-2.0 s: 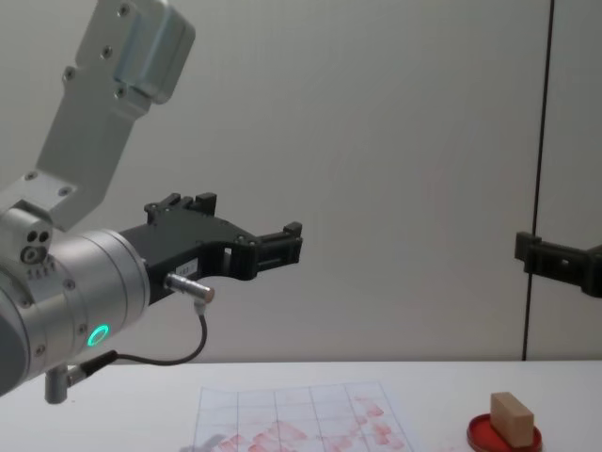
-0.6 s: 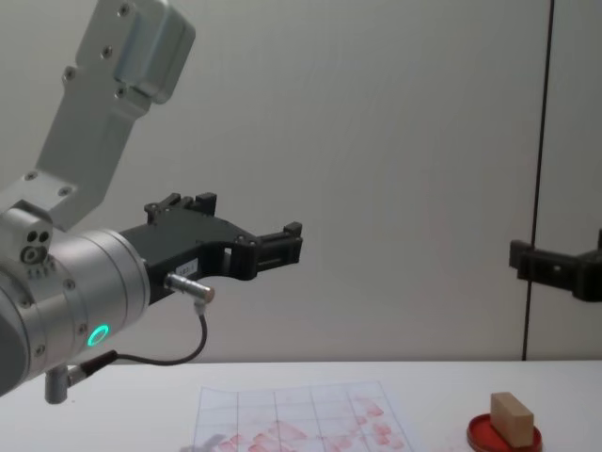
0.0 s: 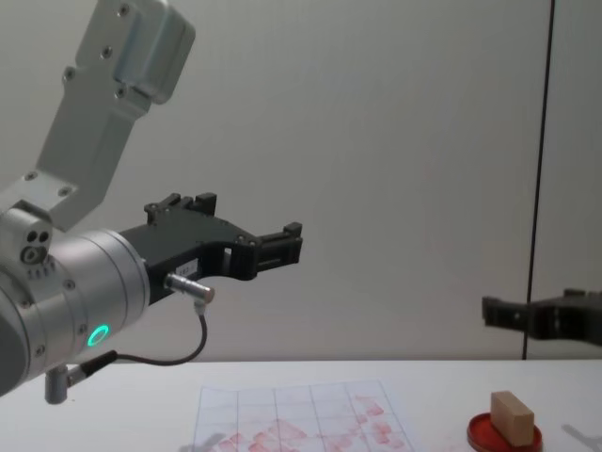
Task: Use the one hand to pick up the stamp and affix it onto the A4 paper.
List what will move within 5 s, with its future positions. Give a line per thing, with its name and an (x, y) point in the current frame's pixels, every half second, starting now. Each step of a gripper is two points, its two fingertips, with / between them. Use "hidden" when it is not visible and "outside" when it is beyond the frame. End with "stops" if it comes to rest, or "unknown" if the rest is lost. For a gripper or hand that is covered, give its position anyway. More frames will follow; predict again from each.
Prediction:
wooden block stamp: (512, 419) (512, 419) (512, 419) (509, 419) (497, 399) (474, 351) (416, 364) (370, 383) (352, 414) (350, 419) (371, 369)
right gripper: (487, 310)/(570, 301) (460, 358)/(540, 350) (456, 393)/(532, 384) (474, 412)/(515, 407) (477, 399)/(502, 395) (455, 352)/(479, 348) (397, 366)/(421, 362) (352, 386)/(375, 381) (334, 415)/(357, 410) (332, 421)/(356, 415) (354, 370)/(377, 365)

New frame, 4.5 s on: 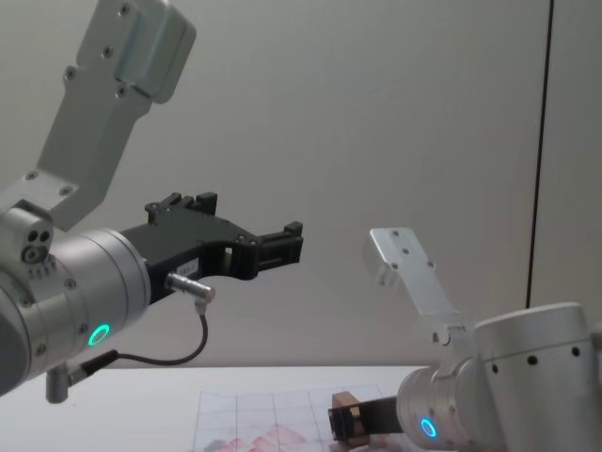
wooden block stamp: (350, 419) (371, 369) (393, 319) (417, 289) (451, 337) (486, 386) (500, 419) stops
right gripper: (332, 421)/(356, 415) (354, 370)/(377, 365) (376, 319)/(399, 316) (400, 288)/(423, 286) (433, 337)/(457, 334) (466, 385)/(491, 382) (475, 419)/(509, 414) (451, 386)/(527, 379) (453, 315)/(536, 307) (477, 289)/(562, 279) (501, 263)/(589, 250)

